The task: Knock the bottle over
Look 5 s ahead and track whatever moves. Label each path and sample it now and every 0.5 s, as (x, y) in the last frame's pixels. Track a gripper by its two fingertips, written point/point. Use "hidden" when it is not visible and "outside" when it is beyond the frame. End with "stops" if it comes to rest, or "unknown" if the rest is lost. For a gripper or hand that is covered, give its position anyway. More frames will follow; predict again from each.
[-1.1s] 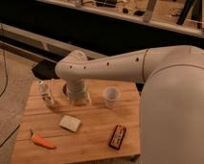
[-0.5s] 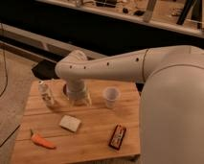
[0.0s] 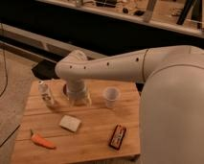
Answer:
robot's right gripper: (71, 108)/(91, 106) (71, 108)/(91, 106) (71, 108)/(91, 106) (71, 108)/(91, 106) (75, 106)/(95, 103) (74, 100)/(92, 96) (67, 98)/(82, 91) (63, 96)/(77, 87) (61, 89)/(75, 81) (52, 90)/(68, 85) (41, 92)/(59, 89)

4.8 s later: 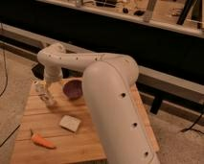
small white bottle: (44, 94) (47, 94) (47, 94) (47, 94) (47, 94) (47, 94) (45, 94) (44, 94) (43, 94) (36, 91) (36, 78)
robot's right gripper: (45, 92)/(63, 88) (41, 92)/(57, 91) (57, 93)/(68, 93) (58, 90)/(72, 86) (50, 92)/(65, 87) (45, 94)/(61, 89) (41, 94)/(56, 88) (38, 94)/(52, 85) (39, 92)/(51, 82) (37, 91)/(49, 80) (38, 93)/(51, 81)

